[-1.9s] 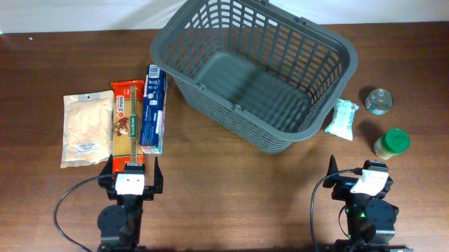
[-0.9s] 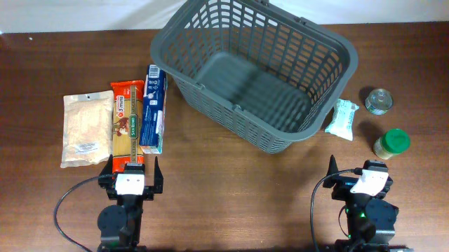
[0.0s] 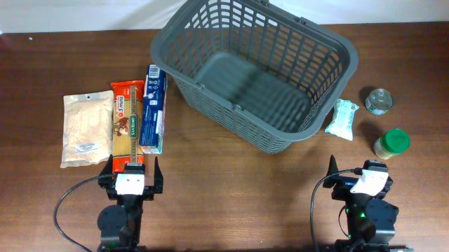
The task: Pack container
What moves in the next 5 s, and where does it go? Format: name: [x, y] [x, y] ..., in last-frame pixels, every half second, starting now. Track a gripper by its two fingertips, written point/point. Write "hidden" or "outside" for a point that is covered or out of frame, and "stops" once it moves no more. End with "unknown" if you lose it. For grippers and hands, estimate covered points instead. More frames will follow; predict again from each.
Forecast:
robot's left gripper: [116, 157]/[154, 158] [120, 156]/[158, 158] [110, 147]/[153, 150] [87, 109]/[136, 111] [73, 68]/[127, 74] [76, 73]/[125, 76] [84, 34]/[128, 43] [122, 22]/[158, 36] [132, 22]/[167, 38] [143, 30]/[174, 45] [146, 30]/[176, 45]
robot's right gripper: [333, 157]/[371, 162] [325, 158]/[361, 159] [335, 148]/[370, 150] [362, 112]/[409, 115] [360, 103]/[410, 101] [345, 79]/[386, 88] [350, 82]/[385, 98] [338, 84]/[371, 99] [314, 87]/[346, 99] [314, 87]/[340, 98] [309, 89]/[332, 98]

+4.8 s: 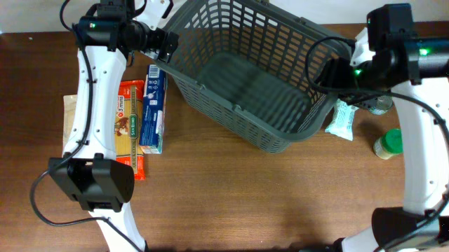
grey plastic basket: [254, 76] [254, 76] [254, 76] [253, 78] [252, 79] [251, 80] [254, 79] [254, 82] [251, 88] stops
robot's left gripper: [145, 30]/[176, 45] [151, 34]/[179, 48] [163, 44]/[181, 52] [166, 55]/[174, 58] [167, 65]/[173, 67] [166, 69]/[172, 71] [174, 69]/[187, 74] [163, 48]/[199, 62] [154, 34]/[193, 49] [149, 32]/[188, 47] [93, 29]/[141, 40]
robot's right gripper: [314, 87]/[337, 97] [311, 92]/[330, 99] [321, 93]/[333, 97] [331, 91]/[337, 93] [337, 78]/[345, 81] [338, 76]/[347, 78] [343, 68]/[352, 70] [335, 76]/[341, 77] [332, 66]/[339, 67] [325, 53]/[345, 56] [357, 31]/[391, 34]

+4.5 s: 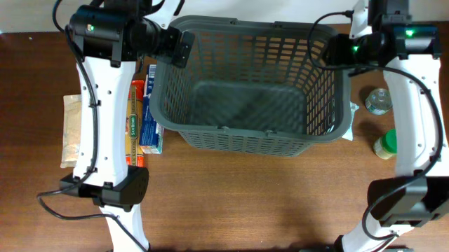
robot's left gripper: [149, 32]/[188, 47] [93, 29]/[141, 40] [80, 77]/[120, 75] [87, 94]/[122, 89] [87, 94]/[123, 89] [87, 93]/[122, 88] [87, 94]/[122, 89] [87, 94]/[123, 89] [107, 104]/[126, 100] [109, 108]/[129, 107] [153, 130]/[171, 136]
robot's right gripper: [325, 53]/[345, 56] [357, 31]/[391, 34] [395, 109]/[433, 126] [362, 136]/[381, 147] [359, 153]/[365, 156] [340, 161]/[345, 163] [325, 143]/[329, 144] [321, 133]/[325, 134] [323, 137]/[328, 139] [326, 139]/[331, 141] [326, 139]/[331, 141]

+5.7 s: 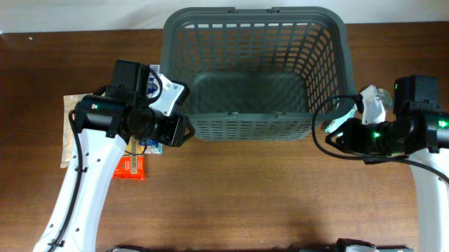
blue tissue multipack: [153, 109] [153, 109] [153, 109] [153, 109] [153, 109] [153, 109] [153, 109] [153, 109] [153, 111] [132, 76] [148, 32]
robot's left gripper: [177, 127]/[193, 132] [177, 127]/[193, 132] [170, 123]/[191, 129] [159, 129]/[185, 137] [75, 86]/[126, 88] [101, 88]/[139, 87] [125, 100]/[156, 100] [149, 113]/[173, 114] [154, 119]/[164, 119] [146, 102]/[151, 102] [122, 5]/[129, 9]
robot's right gripper: [328, 139]/[334, 140] [329, 121]/[338, 123] [326, 122]/[334, 125] [348, 111]/[380, 113] [402, 86]/outside [440, 68]/outside outside stops

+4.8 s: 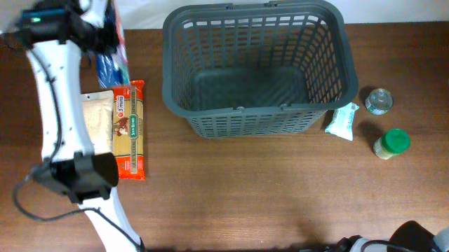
blue tissue multipack: [111, 41] [205, 20] [260, 45] [252, 58] [245, 71] [239, 82] stops
orange spaghetti packet: [128, 130] [128, 130] [128, 130] [128, 130] [128, 130] [128, 130] [128, 130] [128, 129] [127, 129] [127, 128] [118, 110]
robot's left gripper: [109, 38]/[116, 39] [211, 14]/[215, 23] [242, 52]/[243, 58] [243, 66]/[243, 75] [225, 35]/[240, 69] [80, 31]/[126, 52] [108, 120]/[141, 121] [120, 129]/[147, 128] [118, 130]/[142, 129] [126, 130]/[132, 129] [125, 118]/[127, 118]

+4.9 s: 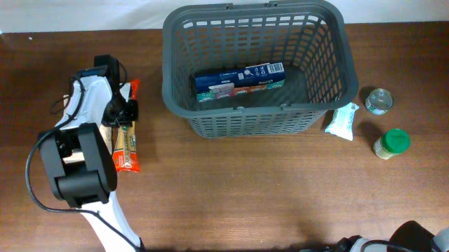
orange spaghetti packet: [125, 125] [93, 51] [209, 17] [248, 58] [249, 71] [248, 78] [249, 96] [246, 109] stops
robot's left gripper: [127, 126]/[129, 125] [95, 43]/[97, 43] [208, 26]/[209, 29] [248, 59]/[248, 61] [252, 73]/[252, 76] [247, 80]/[248, 82] [249, 94]/[250, 96] [243, 70]/[249, 94] [181, 1]/[206, 27] [60, 64]/[94, 70] [95, 117]/[123, 118]

